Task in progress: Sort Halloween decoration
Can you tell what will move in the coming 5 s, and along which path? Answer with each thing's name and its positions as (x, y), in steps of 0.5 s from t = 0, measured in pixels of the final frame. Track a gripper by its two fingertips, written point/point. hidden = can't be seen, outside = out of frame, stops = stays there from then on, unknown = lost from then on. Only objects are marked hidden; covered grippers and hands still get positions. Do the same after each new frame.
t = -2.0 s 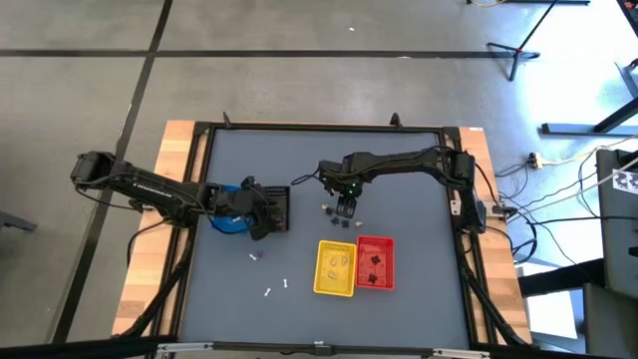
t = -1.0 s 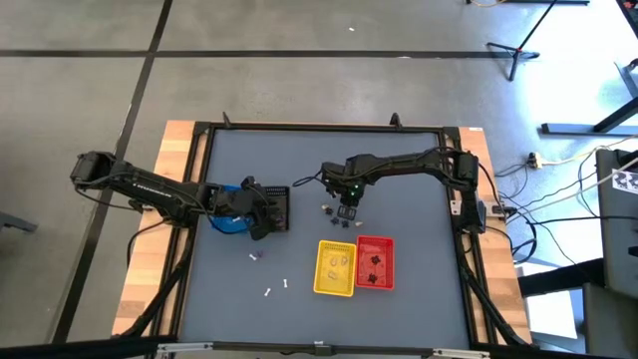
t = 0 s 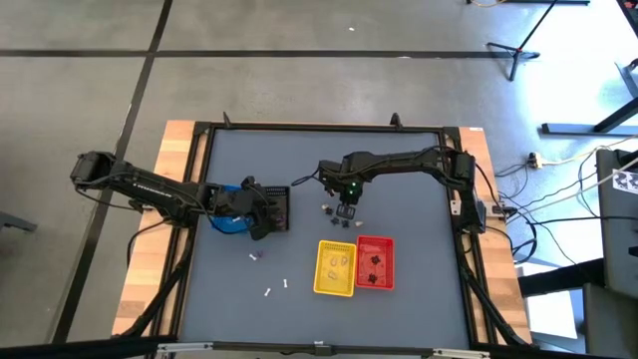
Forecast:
robot's left gripper: (278, 205)/(279, 210) (278, 205)/(279, 210) (278, 205)/(279, 210) (278, 205)/(279, 210) (278, 205)/(279, 210) (278, 205)/(279, 210) (278, 205)/(279, 210) (278, 205)/(279, 210) (278, 205)/(279, 210) (281, 218)/(281, 223) (276, 263)/(273, 269)
robot's right gripper: (349, 200)/(349, 200) (349, 201)/(349, 201) (349, 200)/(349, 200) (349, 193)/(349, 193) (351, 203)/(351, 203) (352, 226)/(352, 226) (366, 253)/(366, 253) (373, 257)/(373, 257) (380, 254)/(380, 254) (374, 258)/(373, 252) (375, 260)/(373, 250)

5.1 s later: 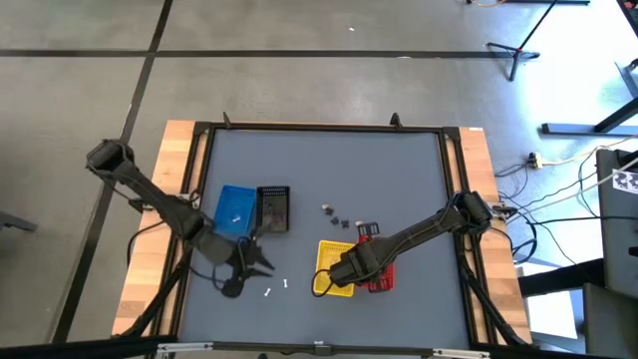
robot's left gripper: (274, 271)/(271, 277) (262, 297)/(260, 303) (263, 293)/(263, 302) (266, 289)/(266, 298) (269, 288)/(268, 298) (267, 285)/(267, 295) (266, 284)/(265, 293) (266, 285)/(265, 290) (266, 286)/(266, 287) stops
robot's right gripper: (375, 260)/(373, 250) (371, 261)/(370, 252) (371, 261)/(369, 251) (370, 261)/(369, 252) (368, 262)/(367, 252) (368, 262)/(367, 252) (368, 262)/(367, 253) (369, 262)/(367, 252) (371, 254)/(369, 245) (367, 241)/(365, 232) (364, 228)/(363, 219)

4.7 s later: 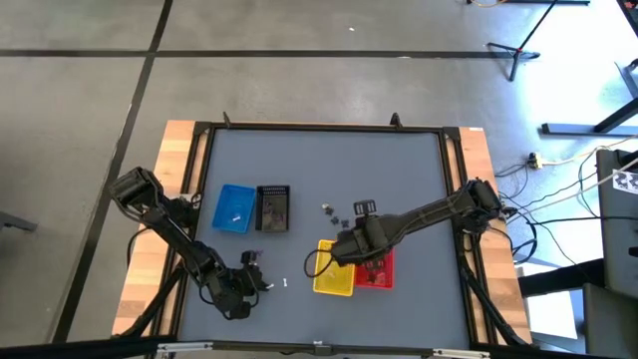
white toy bone: (270, 286) (273, 280) (274, 277) (275, 278) (276, 276) (276, 275) (271, 266) (259, 242) (247, 218) (236, 205) hidden
robot's left gripper: (266, 287)/(266, 287) (271, 281)/(271, 281) (274, 280)/(274, 280) (274, 275)/(275, 281) (272, 273)/(273, 280) (272, 274)/(272, 275) (271, 275)/(271, 276) (272, 269)/(272, 269) (249, 222)/(249, 222) (235, 206)/(236, 208) (234, 202)/(237, 208)
robot's right gripper: (366, 236)/(364, 226) (362, 226)/(361, 217) (360, 229)/(359, 219) (360, 229)/(359, 219) (360, 229)/(359, 219) (360, 229)/(359, 219) (360, 229)/(359, 219) (360, 229)/(359, 219) (346, 230)/(344, 220) (322, 212)/(322, 203) (322, 203)/(322, 194)

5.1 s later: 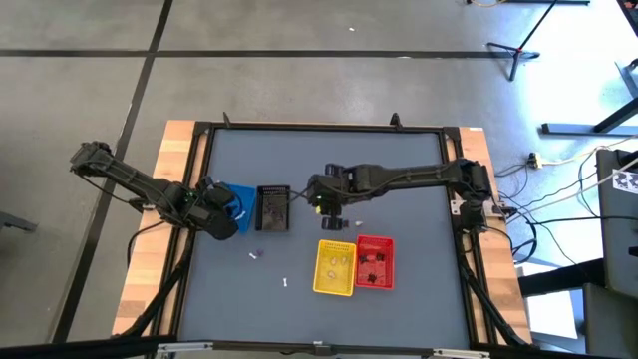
robot's right gripper: (321, 205)/(322, 196) (321, 207)/(321, 198) (324, 210)/(324, 202) (324, 210)/(325, 202) (324, 211)/(325, 204) (325, 211)/(325, 204) (325, 209)/(325, 207) (326, 207)/(326, 205) (324, 217)/(324, 214) (329, 244)/(328, 241) (333, 258)/(332, 255)

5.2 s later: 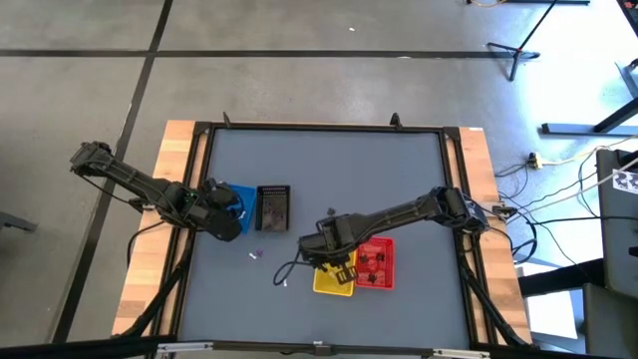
robot's left gripper: (240, 204)/(243, 210) (253, 206)/(256, 212) (260, 206)/(262, 213) stops
robot's right gripper: (333, 258)/(332, 255) (334, 257)/(330, 247) (348, 244)/(345, 235) (357, 225)/(355, 216) (361, 222)/(360, 214) (357, 226)/(355, 218) (357, 227)/(355, 219) (357, 228)/(355, 220) (356, 225)/(356, 223) (352, 222)/(351, 220) (342, 221)/(342, 218)

